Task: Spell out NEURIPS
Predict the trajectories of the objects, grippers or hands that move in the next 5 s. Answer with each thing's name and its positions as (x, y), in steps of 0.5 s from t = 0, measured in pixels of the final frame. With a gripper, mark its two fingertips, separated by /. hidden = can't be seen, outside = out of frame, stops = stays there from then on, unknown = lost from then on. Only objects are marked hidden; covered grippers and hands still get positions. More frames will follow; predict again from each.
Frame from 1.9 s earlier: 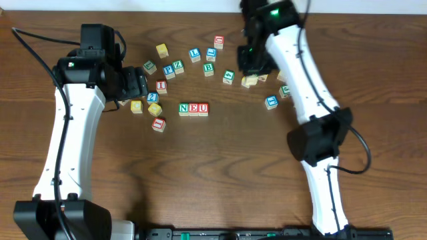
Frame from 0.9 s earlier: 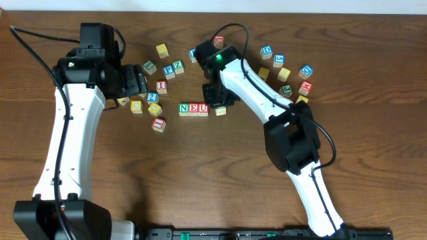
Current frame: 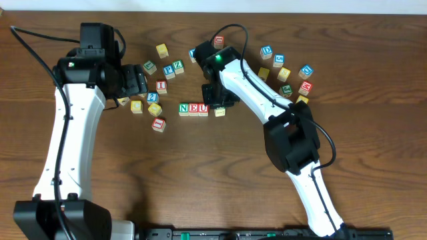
robot's right gripper: (216, 107)/(223, 106) (210, 109)/(221, 108) (211, 108)/(220, 106) (210, 108)/(222, 106) (213, 105)/(224, 104) (214, 107)/(227, 105) (233, 100)/(243, 98) (229, 119)/(236, 117) (223, 126)/(231, 124) stops

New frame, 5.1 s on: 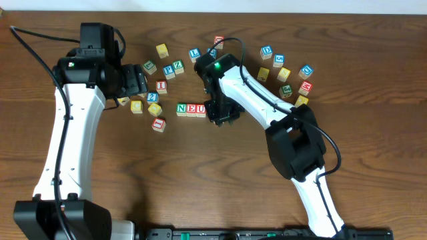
robot's left gripper: (113, 87)/(143, 82) (113, 87)/(143, 82) (113, 87)/(143, 82) (113, 87)/(143, 82) (113, 87)/(143, 82) (113, 87)/(143, 82) (113, 87)/(143, 82) (114, 87)/(143, 82) (113, 87)/(143, 82) (113, 85)/(142, 80) (103, 82)/(135, 76)
robot's right gripper: (220, 124)/(227, 122) (218, 124)/(225, 122) (214, 121)/(220, 119) (219, 126)/(225, 124) (227, 110)/(234, 108) (220, 109)/(227, 108) (218, 108)/(226, 107) (218, 111)/(226, 110) (218, 111)/(226, 110) (226, 91)/(239, 90) (239, 70)/(256, 69)

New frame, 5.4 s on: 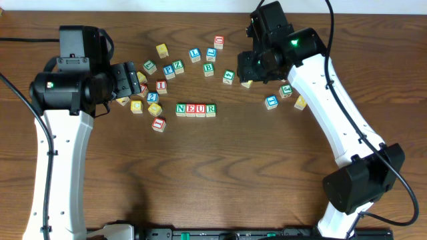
robot's left gripper: (103, 83)/(135, 77) (103, 83)/(135, 77) (103, 83)/(135, 77) (103, 83)/(135, 77) (103, 83)/(135, 77) (105, 81)/(136, 76) (105, 81)/(137, 75) (105, 81)/(137, 75) (106, 81)/(137, 75) (108, 74)/(139, 68) (129, 74)/(158, 70)
robot's right gripper: (239, 72)/(258, 72) (238, 73)/(259, 72) (238, 74)/(260, 73) (238, 73)/(260, 72) (238, 72)/(261, 70) (238, 69)/(262, 67) (242, 67)/(266, 66) stops

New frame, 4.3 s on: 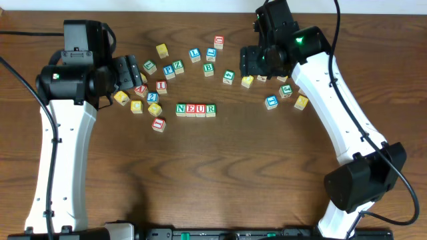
red I block: (161, 87) (161, 87) (161, 87) (161, 87) (161, 87) (161, 87) (161, 87) (161, 87) (161, 86) (162, 84) (172, 77)
robot's left gripper: (106, 77)/(137, 71) (121, 75)/(150, 70) (131, 68)/(160, 63) (143, 77)/(170, 74) (149, 80)/(172, 77) (155, 84)/(173, 82) (157, 87)/(172, 85) (158, 87)/(172, 85) (161, 86)/(170, 85) (160, 81)/(168, 79) (171, 74)/(180, 73)
robot's right gripper: (242, 66)/(266, 66) (242, 64)/(267, 64) (243, 64)/(268, 64) (243, 66)/(269, 66) (243, 66)/(269, 66) (243, 66)/(270, 66) (243, 66)/(271, 66) (243, 66)/(271, 66) (243, 66)/(271, 66) (244, 66)/(272, 66) (251, 64)/(279, 65)

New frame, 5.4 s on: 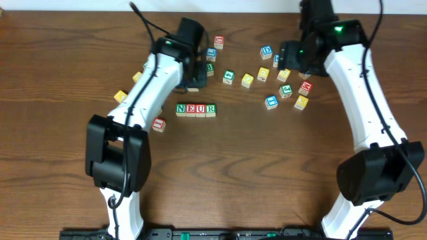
red I block: (193, 85) (226, 105) (226, 110) stops
robot's left gripper: (195, 84)/(203, 84) (230, 102)/(239, 104) (228, 108)/(236, 109) (226, 113)/(235, 113) (226, 112)/(235, 113) (224, 112)/(237, 113) (226, 105)/(238, 106) (184, 73)/(199, 72) (123, 71)/(138, 67) stops
robot's right gripper: (283, 62)/(311, 67) (290, 65)/(320, 71) (290, 68)/(321, 74) (290, 70)/(321, 75) (290, 70)/(321, 75) (290, 70)/(321, 75) (290, 70)/(322, 75) (283, 70)/(314, 76) (251, 92)/(278, 93) (240, 104)/(265, 104) (239, 113)/(252, 113)

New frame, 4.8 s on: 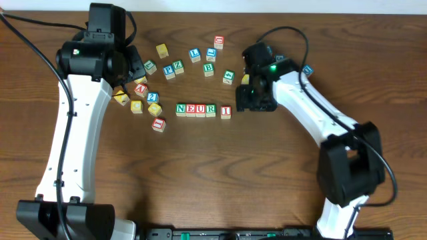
robot's right gripper: (238, 106)/(257, 107) (235, 114)/(247, 114) (226, 114)/(238, 114) (235, 120)/(235, 120) (221, 124)/(221, 124) (219, 117)/(219, 117) (221, 118)/(221, 118) (227, 81)/(234, 81) (236, 57)/(249, 56) (240, 56)/(258, 55) (264, 50)/(284, 52)

